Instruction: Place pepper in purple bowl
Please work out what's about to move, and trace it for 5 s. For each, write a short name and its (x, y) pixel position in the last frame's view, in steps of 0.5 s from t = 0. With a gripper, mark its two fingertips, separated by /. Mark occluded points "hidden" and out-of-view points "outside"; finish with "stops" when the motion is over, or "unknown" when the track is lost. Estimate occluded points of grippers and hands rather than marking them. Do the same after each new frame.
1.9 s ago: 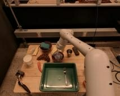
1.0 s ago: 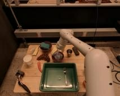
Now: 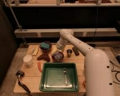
robot's right gripper: (61, 52)/(52, 54) (60, 50)/(50, 53) (52, 46)/(41, 50) (51, 46)/(40, 51) (48, 51)/(38, 57) (44, 59)/(34, 67) (42, 61)/(32, 69) (42, 61)/(33, 69) (42, 61)/(33, 69) stops

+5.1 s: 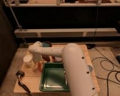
red chili pepper: (39, 67) (39, 67) (39, 65) (39, 62) (38, 58) (39, 52) (41, 45) (44, 45) stops
robot's right gripper: (42, 61)/(33, 68) (39, 64)/(36, 66) (38, 62)/(37, 63) (38, 60)/(37, 60) (36, 57)/(36, 57) (36, 48)/(36, 48) (40, 41)/(39, 41) (43, 41)/(43, 42) (44, 41)/(43, 42) (44, 42)/(42, 43) (44, 40)/(39, 46)

